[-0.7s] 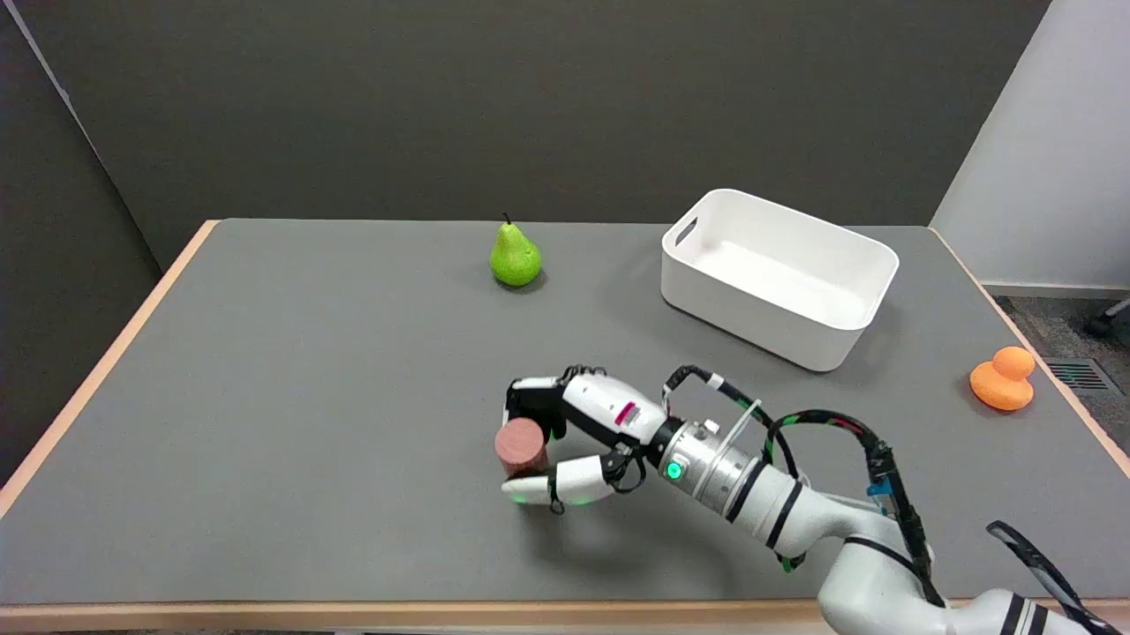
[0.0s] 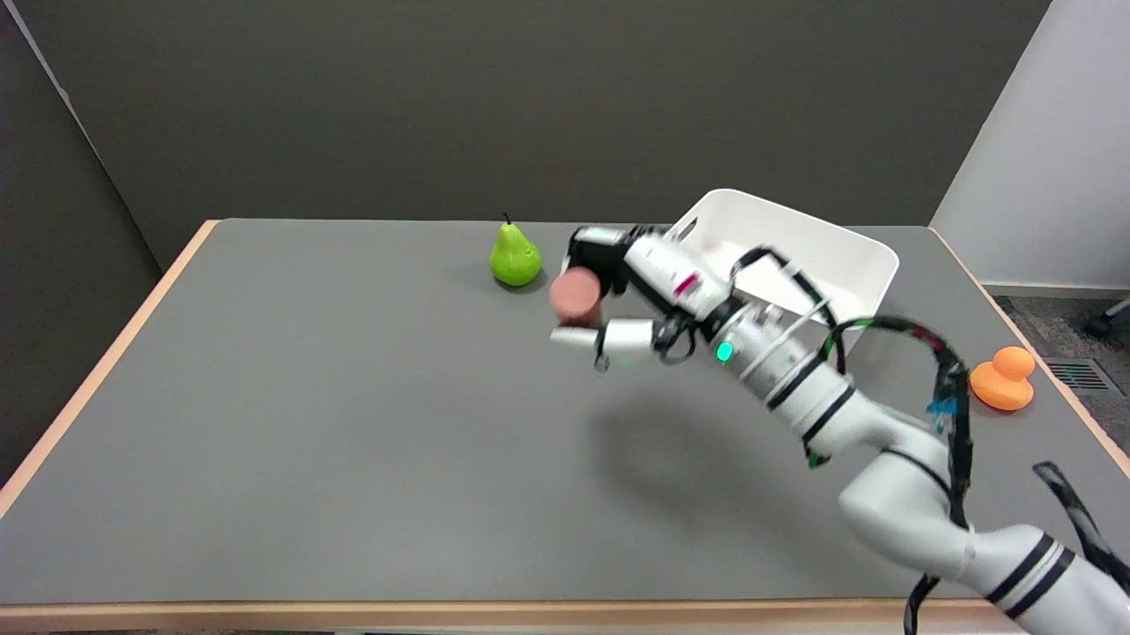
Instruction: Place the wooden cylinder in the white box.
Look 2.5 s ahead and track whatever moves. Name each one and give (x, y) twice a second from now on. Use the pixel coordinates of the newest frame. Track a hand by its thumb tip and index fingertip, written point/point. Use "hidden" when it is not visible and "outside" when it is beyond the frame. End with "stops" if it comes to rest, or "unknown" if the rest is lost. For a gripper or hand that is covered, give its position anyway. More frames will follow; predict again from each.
wooden cylinder: (576, 305) (650, 217) (716, 179) (771, 215) (787, 250) (787, 268)
five-fingered robot hand: (553, 335)/(565, 273) (624, 235)/(647, 182) (690, 187)/(718, 143) (747, 219)/(774, 183) (765, 251)/(793, 219) (766, 268)/(784, 229)

